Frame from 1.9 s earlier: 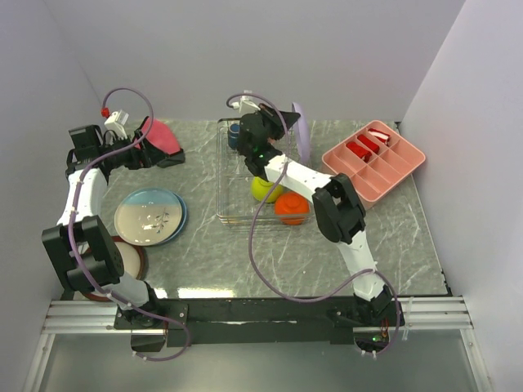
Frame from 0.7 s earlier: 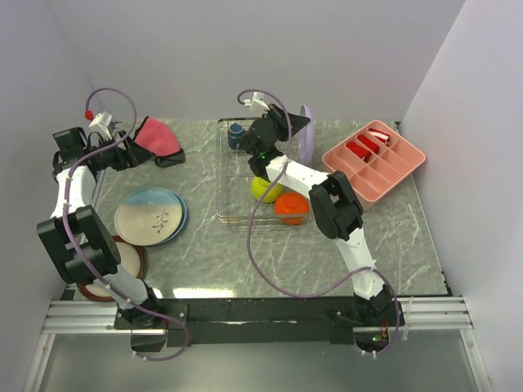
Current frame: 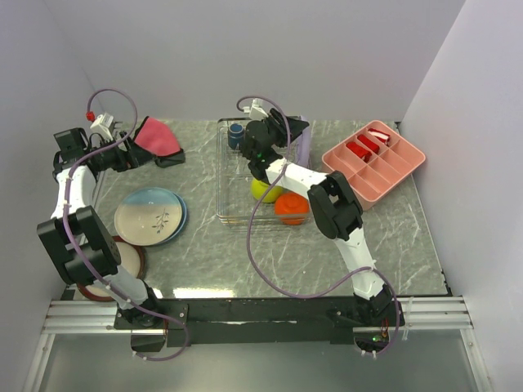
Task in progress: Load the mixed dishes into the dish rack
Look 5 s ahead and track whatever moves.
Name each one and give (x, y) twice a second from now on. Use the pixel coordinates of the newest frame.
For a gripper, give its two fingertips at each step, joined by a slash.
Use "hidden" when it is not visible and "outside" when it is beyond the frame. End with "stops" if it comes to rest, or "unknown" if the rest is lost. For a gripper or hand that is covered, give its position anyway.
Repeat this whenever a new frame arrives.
plain blue plate: (155, 217) (155, 217) (155, 217) (155, 217) (155, 217) (155, 217) (155, 217) (158, 217) (163, 222) (166, 226) (168, 230)
robot's left gripper: (143, 159)/(156, 156) (135, 147)/(151, 144) (115, 143)/(140, 143) (101, 192)/(129, 189) (90, 210)/(117, 208) (108, 206)/(127, 203) (111, 212)/(126, 210) (121, 215)/(121, 215) (124, 206)/(124, 206) (129, 207)/(129, 207) (127, 200)/(127, 200)
robot's right gripper: (305, 128)/(308, 122) (277, 132)/(288, 118) (253, 158)/(272, 141) (257, 151)/(282, 130) (253, 167)/(272, 148) (237, 170)/(254, 155) (233, 167)/(250, 153) (222, 176)/(235, 161) (186, 195)/(195, 181) (162, 209)/(169, 197) (164, 197)/(171, 184)

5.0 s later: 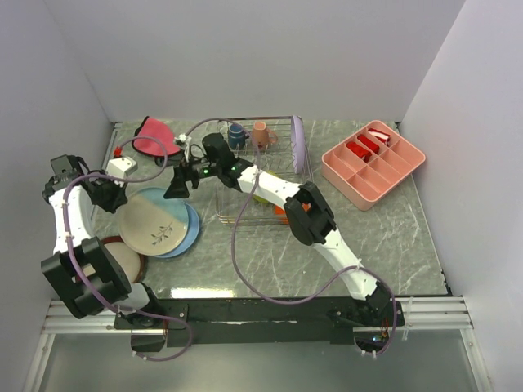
cream and blue plate with sprig pattern: (153, 221) (151, 216) (153, 211) (152, 214) (153, 203) (196, 135) hidden hidden hidden hidden (288, 145)
robot's left gripper: (127, 200)/(127, 200) (134, 186)/(134, 186) (139, 183)/(139, 183) (137, 183)/(137, 183) (94, 131)/(111, 135) (142, 131)/(142, 131) (170, 156)/(170, 156) (166, 156)/(166, 156) (166, 157)/(166, 157) (166, 157)/(166, 157) (162, 157)/(169, 158)
robot's right gripper: (164, 197)/(171, 184) (166, 191)/(171, 178) (168, 197)/(170, 189) (174, 202)/(174, 202) (176, 196)/(177, 195) (199, 129)/(202, 127) (270, 123)/(274, 122) (295, 118)/(299, 118) (291, 131)/(295, 131) (288, 144)/(291, 144) (281, 137)/(297, 136)

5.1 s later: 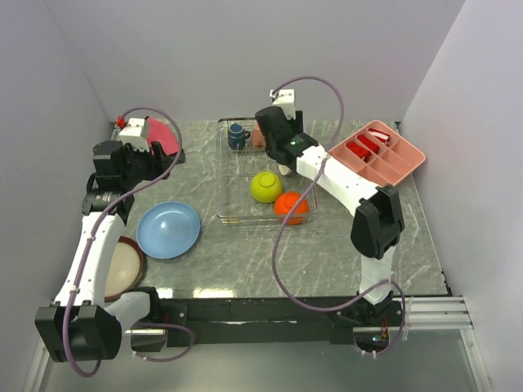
plain blue plate: (168, 230) (168, 230) (168, 230) (169, 230) (172, 221) (174, 209) (183, 201) (194, 190) (243, 143) hidden hidden
robot's left gripper: (156, 158)/(172, 159) (136, 171)/(163, 175) (133, 206)/(152, 209) (141, 217)/(151, 218) (149, 207)/(149, 207) (150, 188)/(150, 188) (159, 183)/(159, 183) (160, 167)/(168, 172) (122, 132)/(144, 134) (138, 137)/(159, 139) (139, 139)/(160, 142)
robot's right gripper: (281, 133)/(298, 132) (263, 127)/(286, 124) (231, 179)/(250, 166) (231, 183)/(249, 169) (235, 184)/(247, 171) (220, 190)/(229, 179) (202, 195)/(211, 185) (213, 181)/(214, 180) (257, 129)/(261, 129) (290, 126)/(294, 126) (288, 138)/(291, 138)

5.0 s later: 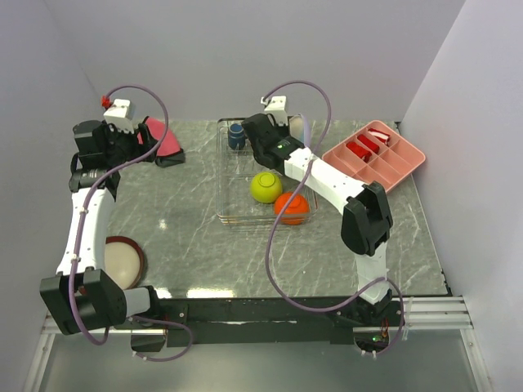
brown-rimmed cream plate: (111, 269) (111, 269) (111, 269) (111, 269) (111, 269) (114, 265) (120, 259) (132, 246) (136, 242) stops
lime green bowl: (266, 187) (266, 187) (261, 193) stops
robot's left gripper: (140, 140)/(160, 143) (142, 142)/(162, 145) (143, 143)/(162, 146) (136, 151)/(162, 156) (108, 209)/(125, 215) (128, 261)/(128, 261) (145, 238)/(145, 238) (137, 206)/(149, 213) (112, 244)/(131, 242) (99, 268)/(118, 261) (107, 261)/(118, 257)
robot's right gripper: (288, 138)/(291, 138) (286, 142)/(289, 142) (282, 145)/(292, 145) (272, 134)/(295, 133) (250, 154)/(277, 146) (252, 161)/(277, 153) (253, 169)/(278, 160) (252, 168)/(276, 159) (234, 165)/(255, 156) (231, 168)/(251, 159) (229, 174)/(247, 163)

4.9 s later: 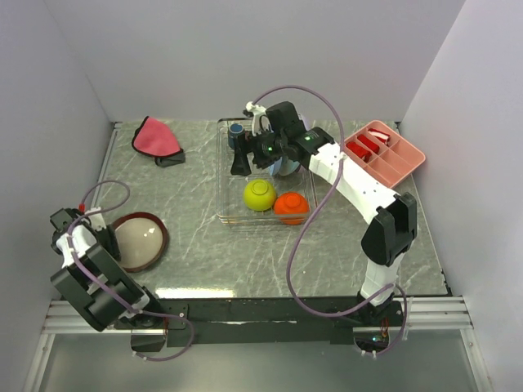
brown-rimmed cream plate: (136, 242) (144, 241) (149, 238) (149, 234) (148, 238) (146, 238) (143, 235) (147, 236) (150, 210) (190, 125) hidden
robot's left gripper: (106, 262)/(120, 257) (112, 251)/(112, 251) (117, 226)/(117, 226) (124, 222)/(124, 222) (124, 216)/(124, 216) (126, 215)/(126, 215) (124, 210)/(124, 210) (121, 205)/(124, 208) (80, 138)/(90, 145) (97, 137)/(107, 147) (107, 152)/(116, 161)
robot's right gripper: (231, 172)/(251, 162) (194, 195)/(208, 179) (177, 200)/(185, 184) (165, 210)/(172, 195) (156, 217)/(163, 203) (149, 218)/(152, 208) (154, 227)/(156, 221) (159, 227)/(160, 224) (167, 201)/(170, 198) (201, 126)/(207, 123) (249, 137)/(254, 136)

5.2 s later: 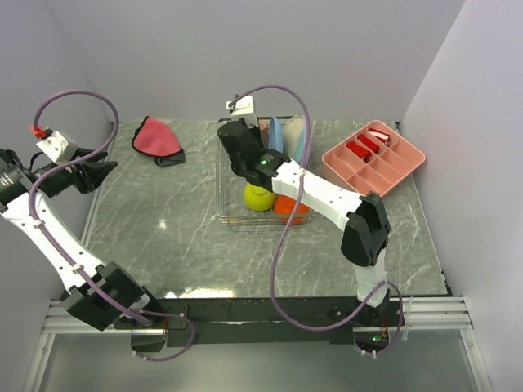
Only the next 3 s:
robot's left gripper: (107, 152)/(116, 161) (106, 153)/(115, 161) (105, 154)/(113, 161) (104, 155)/(113, 162) (106, 157)/(117, 166) (125, 135)/(142, 157) (131, 98)/(155, 103)
robot's right gripper: (252, 133)/(258, 133) (257, 130)/(263, 130) (254, 138)/(260, 138) (250, 147)/(255, 147) (250, 145)/(266, 144) (262, 129)/(293, 128) (323, 136)/(355, 134)

